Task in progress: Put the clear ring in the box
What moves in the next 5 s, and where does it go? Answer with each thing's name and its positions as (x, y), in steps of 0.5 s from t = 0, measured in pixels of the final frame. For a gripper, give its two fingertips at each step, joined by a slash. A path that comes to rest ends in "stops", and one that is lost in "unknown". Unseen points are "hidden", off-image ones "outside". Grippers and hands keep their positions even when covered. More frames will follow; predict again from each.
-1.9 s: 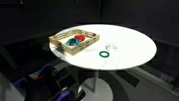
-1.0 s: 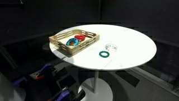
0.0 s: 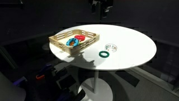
black robot gripper: (93, 13)/(104, 17) (96, 19)/(107, 23) (98, 19)/(109, 24) (102, 26)/(112, 31) (107, 33)/(116, 39) (110, 40)/(119, 46) (111, 44)/(118, 49) (111, 47)/(118, 52) (112, 49)/(117, 53) stops

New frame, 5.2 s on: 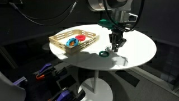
clear ring with beads: (111, 49) (112, 42) (105, 35) (97, 27) (88, 26) (81, 30) (76, 34) (77, 38) (81, 41) stops
black robot gripper: (113, 50)/(116, 52) (114, 43)/(117, 45) (107, 36)/(110, 37) (99, 28)/(102, 29) (91, 26)/(93, 28) (83, 31)/(86, 32) (78, 35)/(81, 36) (76, 35)/(81, 37) (74, 33)/(83, 36) (81, 26)/(90, 29) (87, 15)/(97, 19)

